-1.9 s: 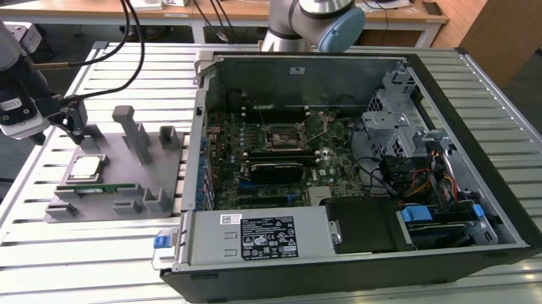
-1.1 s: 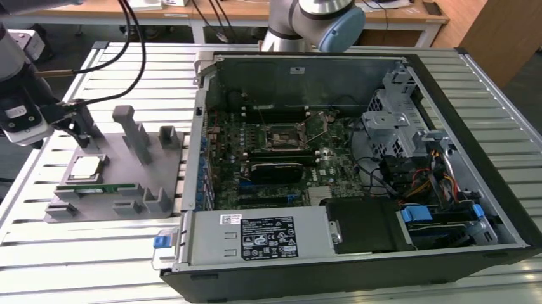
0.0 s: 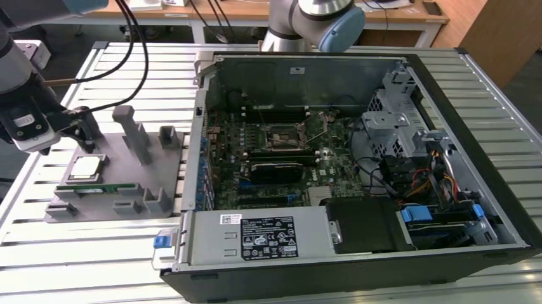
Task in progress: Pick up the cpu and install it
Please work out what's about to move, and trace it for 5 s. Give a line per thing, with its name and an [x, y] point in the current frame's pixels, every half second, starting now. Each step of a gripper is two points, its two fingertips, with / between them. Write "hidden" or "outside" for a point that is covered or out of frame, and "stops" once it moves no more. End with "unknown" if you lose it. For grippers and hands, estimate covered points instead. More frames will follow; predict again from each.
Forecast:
gripper: [92, 153]/[53, 155] [95, 156]/[57, 157] [97, 159]/[60, 160] [99, 161]/[62, 162] [100, 164]/[63, 165] [102, 166]/[66, 166] [105, 167]/[69, 167] [105, 169]/[70, 169] [105, 170]/[71, 170] stops

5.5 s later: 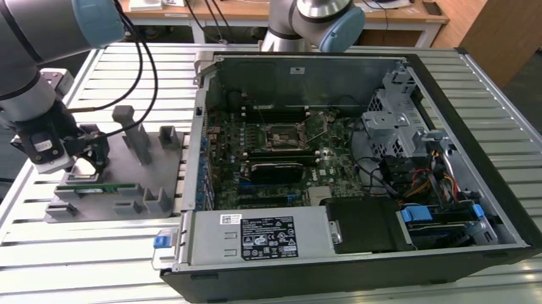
silver square CPU: [86, 166] [86, 166] [85, 166] [84, 166] [83, 164] [81, 163] [79, 161] [78, 159] [76, 158] stops
gripper: [103, 172]/[75, 172] [102, 172]/[74, 171] [101, 172]/[74, 172] [99, 172]/[76, 172] [98, 170]/[74, 170] [97, 168]/[73, 168] [95, 166]/[71, 166] [94, 164]/[70, 164] [93, 163]/[69, 163] stops

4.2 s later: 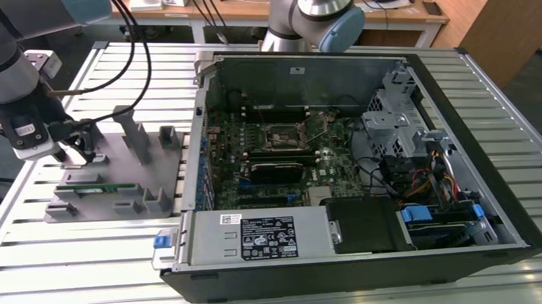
silver square CPU: [75, 157] [74, 156] [73, 155] [73, 154] [72, 153] [71, 153] [70, 152] [69, 151] stops
gripper: [92, 162]/[68, 162] [92, 161]/[67, 161] [91, 160]/[66, 160] [90, 159]/[65, 158] [89, 157]/[63, 157] [88, 157]/[63, 156] [88, 156]/[63, 156] [87, 155]/[62, 155] stops

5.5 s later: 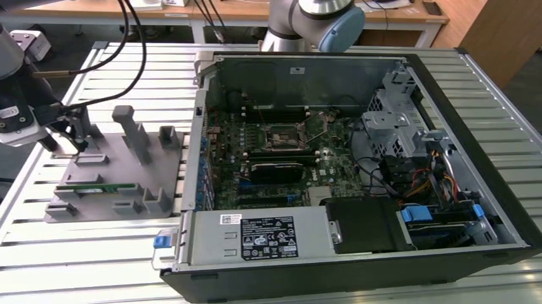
silver square CPU: [66, 147] [65, 147] [64, 146] [63, 145] [63, 144] [61, 143] [60, 142] [59, 140] [57, 138] [55, 136] [53, 133]
gripper: [85, 152]/[59, 151] [84, 151]/[58, 151] [83, 150]/[58, 150] [83, 150]/[57, 149] [82, 149]/[56, 148] [81, 148]/[55, 147] [80, 146]/[54, 146] [78, 144]/[52, 144] [77, 143]/[50, 142] [76, 141]/[49, 140] [74, 138]/[47, 138]

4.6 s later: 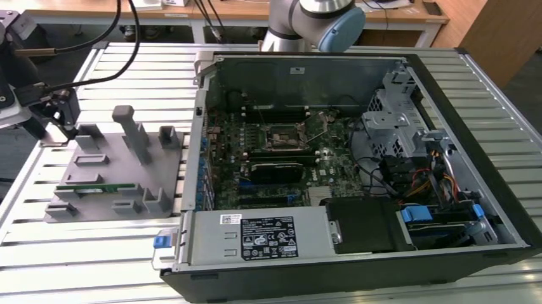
silver square CPU: [55, 135] [53, 133] [51, 131] [50, 129] [48, 128] [47, 127] [47, 126] [46, 126] stops
gripper: [75, 140]/[48, 140] [74, 138]/[46, 137] [72, 135]/[44, 135] [70, 134]/[42, 133] [70, 133]/[42, 132] [69, 132]/[41, 131] stops

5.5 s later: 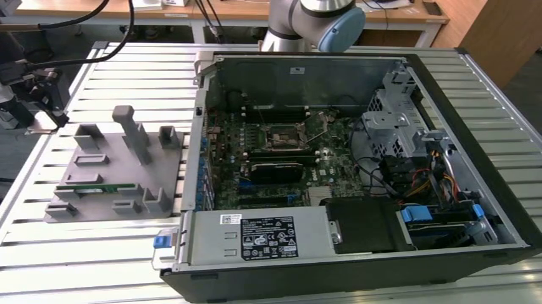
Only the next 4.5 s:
silver square CPU: [42, 122] [41, 121] [41, 120] [40, 119] [39, 118] [38, 117] [37, 116] stops
gripper: [66, 128]/[37, 127] [65, 126]/[36, 125] [64, 125]/[35, 124] [63, 124]/[34, 124] [63, 123]/[34, 123] [62, 123]/[33, 122] [61, 122]/[32, 121] stops

